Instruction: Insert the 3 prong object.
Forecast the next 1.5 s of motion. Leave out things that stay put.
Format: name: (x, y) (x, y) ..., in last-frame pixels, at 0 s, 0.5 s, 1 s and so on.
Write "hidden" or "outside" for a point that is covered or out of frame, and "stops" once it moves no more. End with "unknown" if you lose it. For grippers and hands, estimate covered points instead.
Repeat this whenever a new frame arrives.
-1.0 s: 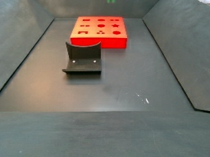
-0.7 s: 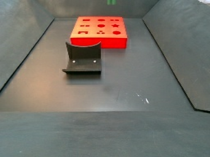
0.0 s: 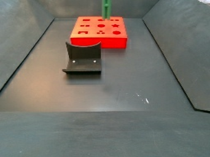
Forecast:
green three-prong peg: (107, 5) (105, 8) (101, 11) (103, 14)

